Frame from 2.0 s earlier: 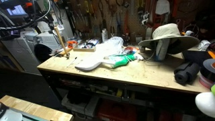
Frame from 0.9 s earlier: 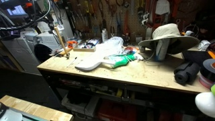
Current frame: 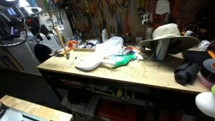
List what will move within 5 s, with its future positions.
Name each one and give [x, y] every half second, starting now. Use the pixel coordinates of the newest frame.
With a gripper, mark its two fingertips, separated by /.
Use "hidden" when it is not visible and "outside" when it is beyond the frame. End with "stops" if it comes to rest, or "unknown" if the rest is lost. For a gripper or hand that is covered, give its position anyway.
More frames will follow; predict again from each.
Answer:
gripper: [50, 39]/[43, 40] [54, 43]/[50, 41] [57, 46]/[55, 44] [57, 46]/[55, 44] [57, 49]/[57, 46] [58, 50]/[59, 46] [59, 52]/[61, 48] [62, 52]/[64, 49] [64, 52]/[66, 49] [65, 53]/[66, 50] [67, 54]/[68, 51]

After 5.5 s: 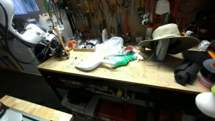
claw hammer with light wooden handle: [62, 43] [61, 43] [61, 41] [62, 38] [61, 39] [59, 40] [61, 42] [62, 47] [63, 52] [65, 55] [66, 56]
gripper: [67, 55]/[68, 52] [68, 54]/[69, 52] [69, 52]/[69, 51] [68, 51]/[69, 50] [64, 54]/[64, 52] [58, 54]/[58, 53] [56, 55]/[56, 53] [56, 59]/[55, 58] [55, 61]/[55, 60] stops

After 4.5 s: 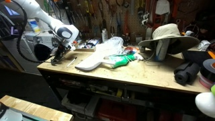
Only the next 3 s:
gripper: [55, 62]/[55, 61] [55, 62]/[55, 60] [57, 60]/[56, 56] [61, 53]/[58, 50] [64, 47]/[60, 46] [65, 42]/[60, 40] [66, 41]/[61, 39]

